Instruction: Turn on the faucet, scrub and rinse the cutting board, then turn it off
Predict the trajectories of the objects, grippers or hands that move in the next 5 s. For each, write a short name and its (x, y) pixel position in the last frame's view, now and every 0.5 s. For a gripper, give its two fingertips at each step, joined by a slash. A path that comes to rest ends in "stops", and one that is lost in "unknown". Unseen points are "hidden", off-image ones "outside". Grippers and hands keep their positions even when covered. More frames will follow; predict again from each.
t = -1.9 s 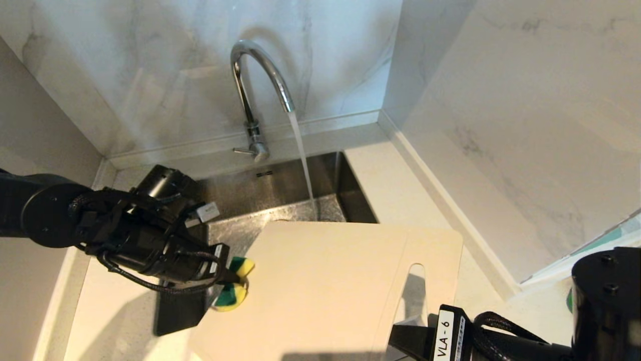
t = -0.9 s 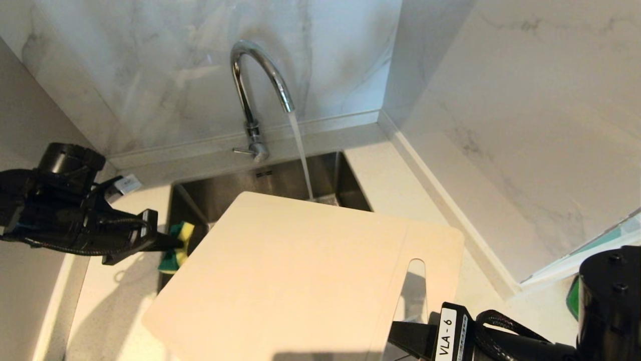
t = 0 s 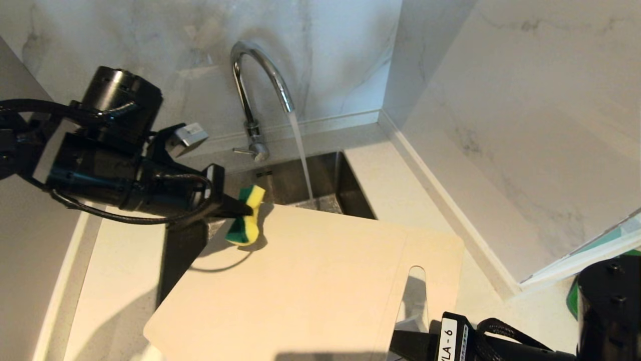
cream cutting board: (319, 297) (333, 300) (334, 308) (326, 303) (323, 300) (326, 300) (332, 296) (336, 296) (332, 302) (327, 311) (334, 322)
green and yellow sponge: (246, 215) (285, 233) (256, 243) (217, 248) (183, 233) (154, 212) (129, 212) (116, 230) (123, 237) (120, 250) (114, 263)
robot's left gripper: (245, 217)/(246, 216) (288, 232)/(289, 232) (250, 245)/(251, 245) (214, 254)/(215, 254) (183, 235)/(184, 235) (155, 208)/(156, 208) (131, 213)/(132, 213) (116, 232)/(117, 232) (123, 241)/(124, 241) (131, 249)/(132, 249) (116, 263)/(117, 263)
robot's right gripper: (381, 335)/(377, 332) (387, 341)/(384, 339) (388, 343)/(385, 340) (388, 339)/(384, 337) (389, 341)/(385, 338) (390, 339)/(386, 336) (393, 335)/(390, 331) (394, 336)/(391, 332) (395, 344)/(392, 340) (385, 357)/(382, 353) outside

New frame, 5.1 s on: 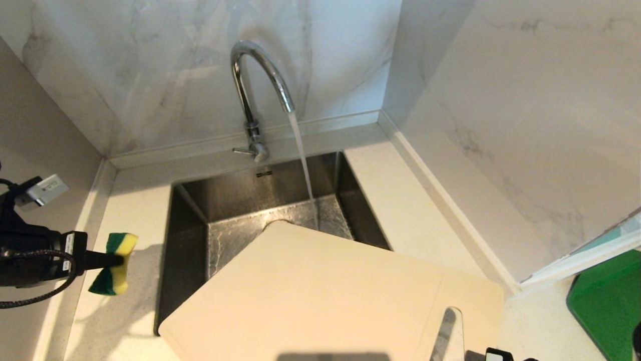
cream cutting board: (340, 324) (368, 327) (409, 313) (461, 300) (504, 289) (490, 297) (476, 308) (469, 309) (462, 310) (455, 310) (450, 308)
green and yellow sponge: (113, 264) (114, 265) (115, 267) (116, 271) stops
robot's right gripper: outside outside outside (516, 349)/(513, 344) (558, 354)/(556, 347) (533, 350)/(531, 343) (520, 357)/(519, 349) outside outside outside outside

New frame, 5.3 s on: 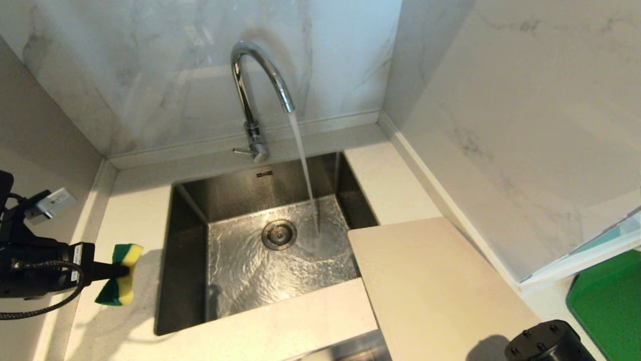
cream cutting board: (447, 307) (438, 304) (433, 303) (428, 302) (421, 301) (411, 299) (408, 299) (407, 299) stops
green and yellow sponge: (119, 274) (122, 271) (123, 269) (125, 268) (127, 266) (129, 264) (133, 263) (135, 261) stops
robot's left gripper: (121, 275)/(122, 274) (123, 271)/(125, 271) (124, 271)/(125, 271) (125, 270)/(126, 270) (128, 265)/(129, 264) (131, 265)/(132, 265) (132, 264)/(133, 263) (137, 261)/(138, 261) stops

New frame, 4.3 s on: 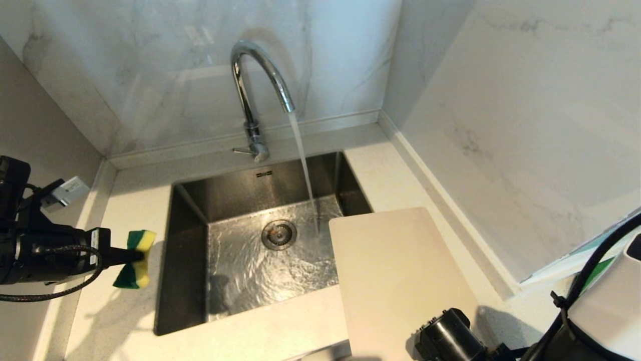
green and yellow sponge: (135, 259) (135, 258) (135, 257) (134, 256) (125, 260) (114, 263) (110, 262) (109, 263) stops
robot's left gripper: (137, 260)/(138, 260) (137, 260)/(138, 260) (137, 259)/(138, 259) (136, 257)/(137, 256) (127, 259)/(128, 259) (116, 264)/(118, 264) (113, 262)/(114, 261) (113, 264)/(114, 264) (113, 264)/(114, 264) (114, 267)/(115, 266) (114, 269)/(116, 269)
robot's right gripper: outside outside outside/(418, 359) outside/(426, 350) outside/(432, 320) (450, 328)/(454, 316) (518, 288)/(519, 287) (585, 290)/(586, 290) (629, 359)/(630, 359) outside outside

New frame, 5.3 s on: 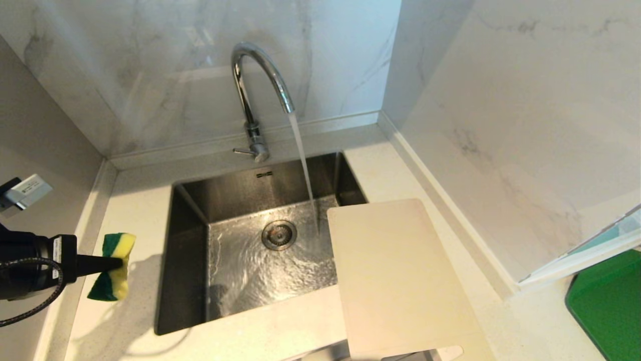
green and yellow sponge: (112, 267) (113, 270) (111, 273) (108, 288) (109, 311) (113, 321) (118, 320) stops
robot's left gripper: (115, 267)/(116, 267) (115, 269)/(116, 269) (117, 272)/(118, 272) (104, 282)/(106, 282) (109, 310)/(110, 310) (123, 316)/(124, 316) (127, 319)/(129, 319) (123, 320)/(125, 320) (110, 324)/(135, 317) (91, 318)/(136, 305) (93, 282)/(145, 270)

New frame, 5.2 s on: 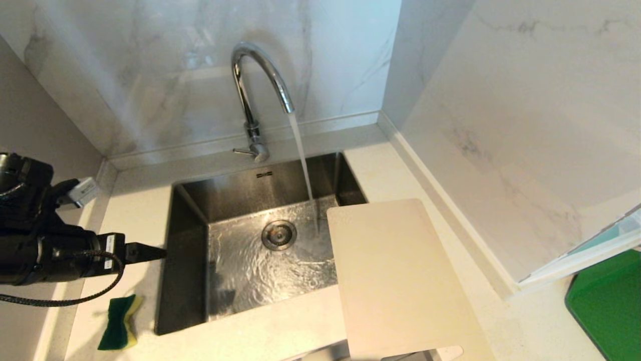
robot's left gripper: (113, 266)/(162, 258) (167, 223)/(172, 222) (210, 177)/(211, 177) (243, 167)/(244, 167) (249, 161)/(250, 161) (250, 153)/(251, 153) (244, 154)/(244, 154) (239, 153)/(240, 153) (237, 149)/(237, 149) (231, 150)/(232, 150) (232, 146)/(232, 146)

